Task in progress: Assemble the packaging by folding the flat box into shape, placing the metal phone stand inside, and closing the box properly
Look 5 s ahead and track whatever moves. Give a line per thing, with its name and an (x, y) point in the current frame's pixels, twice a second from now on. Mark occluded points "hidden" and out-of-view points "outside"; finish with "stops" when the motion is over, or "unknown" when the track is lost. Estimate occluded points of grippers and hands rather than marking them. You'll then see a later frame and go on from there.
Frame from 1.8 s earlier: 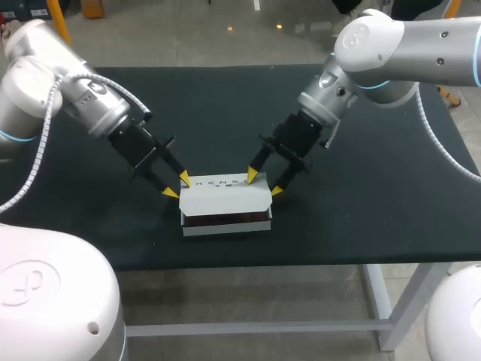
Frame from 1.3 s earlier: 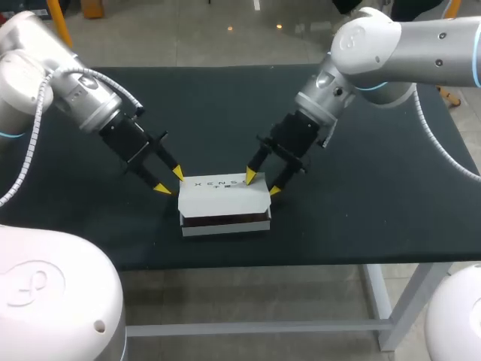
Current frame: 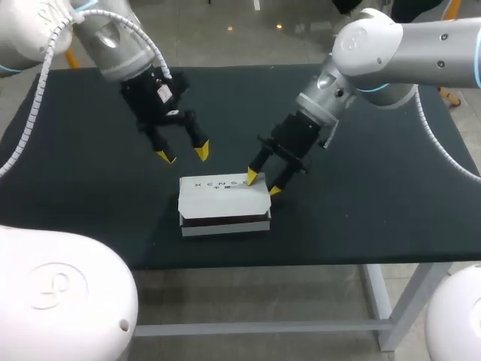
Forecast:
robot's left gripper: (185, 154) (187, 153) (193, 166) (192, 175) (199, 192) (199, 202) (201, 201) (200, 197) stops

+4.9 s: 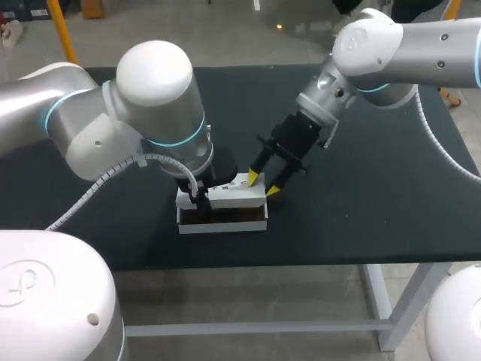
robot's left gripper: (203, 196) (204, 199) (205, 203) (205, 206) (204, 210) (204, 212) (204, 212) (204, 212) (203, 213) (202, 214) (190, 202)
robot's right gripper: (261, 188) (262, 188) (262, 189) (265, 190) (269, 189) (269, 186) (260, 191) (260, 200) (260, 207) stops

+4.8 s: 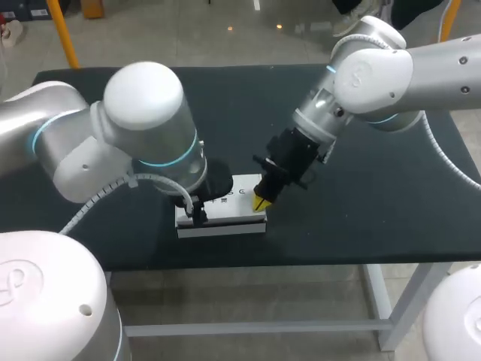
robot's left gripper: (200, 209) (183, 202) (185, 209) (185, 215) (185, 212) (184, 218) (189, 215) (196, 218) (197, 223) (216, 236) (223, 247)
robot's right gripper: (259, 206) (258, 205) (258, 206) (258, 212) (256, 208) (259, 212) (259, 201) (276, 169) (295, 159) (310, 150) (338, 143)

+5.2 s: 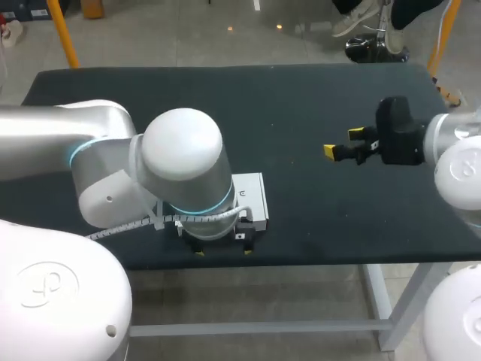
white cardboard box: (221, 205) (220, 201) (220, 198) (218, 184) (215, 167) (213, 150) (210, 133) (206, 116) (203, 101) (203, 96) (203, 96)
robot's left gripper: (223, 248) (223, 240) (221, 229) (219, 212) (215, 192) (211, 172) (210, 152) (204, 134) (200, 117) (201, 111) (190, 115)
robot's right gripper: (343, 142) (356, 138) (358, 138) (358, 138) (358, 126) stops

